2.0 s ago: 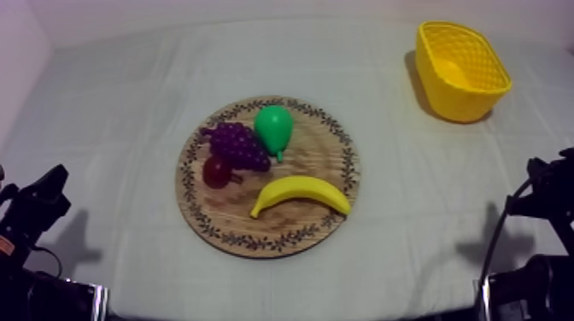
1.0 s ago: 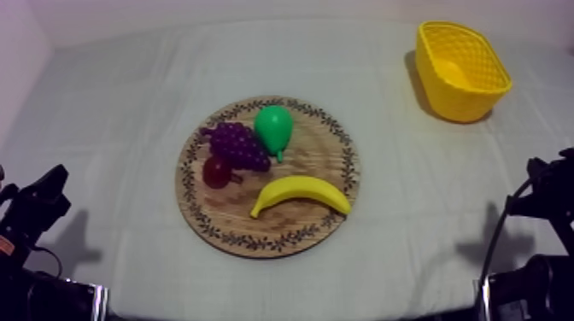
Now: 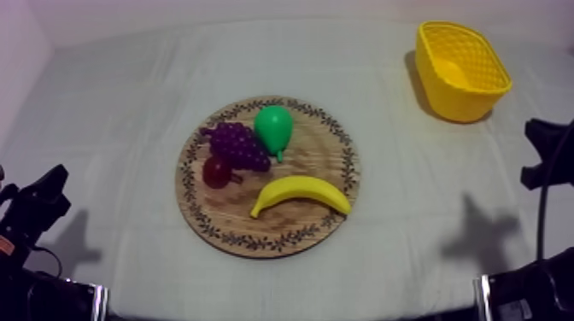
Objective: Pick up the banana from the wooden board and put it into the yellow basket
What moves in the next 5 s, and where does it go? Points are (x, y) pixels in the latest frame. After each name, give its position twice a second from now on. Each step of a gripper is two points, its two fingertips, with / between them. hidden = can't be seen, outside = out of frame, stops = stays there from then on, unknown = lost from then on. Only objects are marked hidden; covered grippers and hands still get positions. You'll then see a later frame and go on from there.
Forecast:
yellow banana: (300, 192) (300, 192) (300, 192) (300, 192) (300, 192) (300, 192) (300, 192) (300, 192) (300, 192) (309, 137) (318, 82)
robot's right gripper: (529, 125)/(529, 125) (459, 90)/(460, 89) (372, 212)/(372, 211) (332, 229)/(332, 228) (311, 185)/(311, 184) (318, 179)/(328, 149) (313, 196)/(326, 149) (309, 204)/(320, 162) (308, 206)/(318, 169) (308, 197)/(311, 176) (309, 136)/(317, 116)

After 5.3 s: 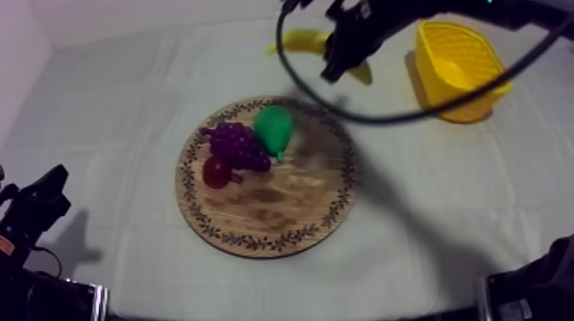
yellow banana: (324, 48) (394, 10) (442, 25) (455, 41) (460, 53) (464, 66) (464, 73) (462, 77) stops
robot's right gripper: (330, 60)/(341, 44) (394, 15)/(408, 6) (443, 36)/(455, 29) (466, 55)/(477, 47) (464, 69)/(477, 61) (467, 76)/(483, 70) (471, 71)/(488, 66) (471, 70)/(490, 66) (481, 66)/(485, 65) (507, 75)/(508, 75) (502, 112)/(502, 112)

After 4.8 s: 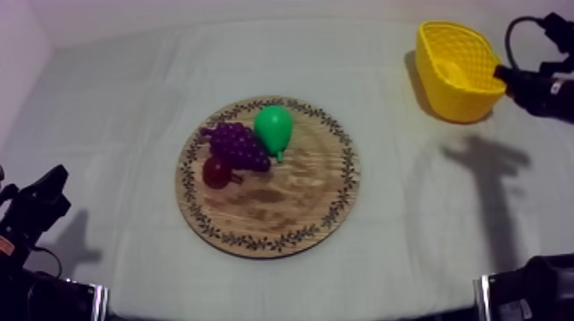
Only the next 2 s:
robot's right gripper: (509, 90)/(509, 90) (500, 156)/(500, 156) (512, 169)/(513, 168) (517, 161)/(518, 161) (517, 161)/(518, 161)

